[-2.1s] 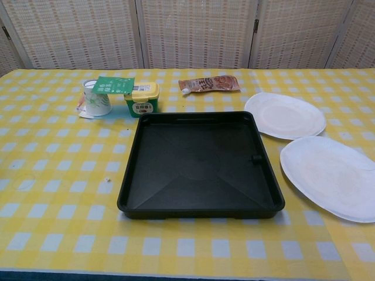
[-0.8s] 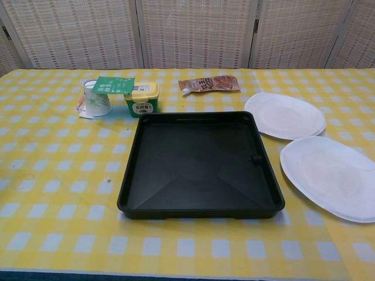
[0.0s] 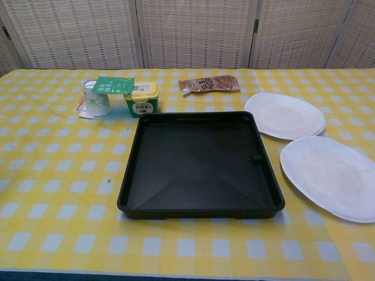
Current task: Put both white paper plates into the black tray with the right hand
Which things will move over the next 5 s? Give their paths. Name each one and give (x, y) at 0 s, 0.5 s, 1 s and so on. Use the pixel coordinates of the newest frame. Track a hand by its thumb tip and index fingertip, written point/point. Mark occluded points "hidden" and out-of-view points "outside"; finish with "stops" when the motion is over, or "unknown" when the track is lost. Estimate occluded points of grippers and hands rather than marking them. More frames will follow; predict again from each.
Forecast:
white paper plate: (335, 179) (335, 179) (334, 179) (332, 177) (327, 172) (323, 158) (308, 140) (236, 146) (205, 153) (197, 157) (199, 161)
right robot hand: outside outside (374, 202)/(368, 174) (374, 200)/(360, 177) (374, 195)/(370, 186) (374, 179)/(374, 173) (360, 162)/(360, 153) (288, 160)/(289, 153) (247, 159)/(246, 152) (231, 157)/(214, 138) (244, 162)/(200, 124)

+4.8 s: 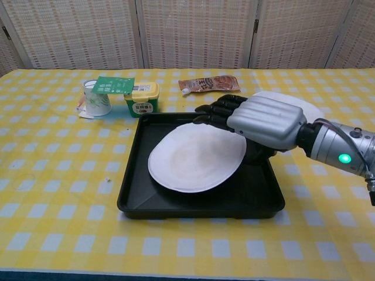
white paper plate: (197, 157) (202, 166) stops
white paper plate: (285, 115) (285, 115) (285, 115) (285, 115) (285, 115) (285, 115) (285, 115) (283, 114) (279, 109) (275, 105) (272, 103)
right robot hand: (232, 159)/(193, 122) (262, 168)/(209, 128) (291, 145)/(248, 88) (343, 139)/(318, 103) (327, 149)/(312, 124) (313, 145)/(303, 126) (306, 143)/(297, 126) (298, 139)/(293, 127) (290, 130)/(292, 124) (287, 121)/(292, 117) (282, 118)/(283, 113)

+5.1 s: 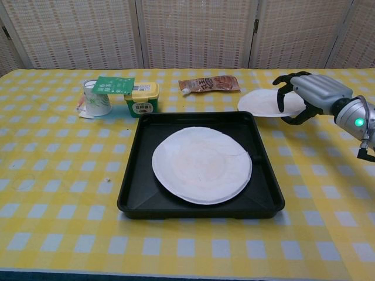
white paper plate: (272, 103) (270, 102) (269, 93) (268, 70) (240, 94) (202, 130) (185, 140) (192, 142) (200, 151) (202, 158) (202, 159)
right robot hand: (281, 118)/(281, 112) (279, 114)/(278, 108) (275, 102)/(277, 98) (278, 77)/(280, 72) (260, 106)/(261, 99) (224, 142)/(223, 135) (207, 153)/(205, 146) (215, 157)/(212, 151) (227, 171)/(202, 134) (244, 181)/(209, 121) (262, 174)/(226, 107)

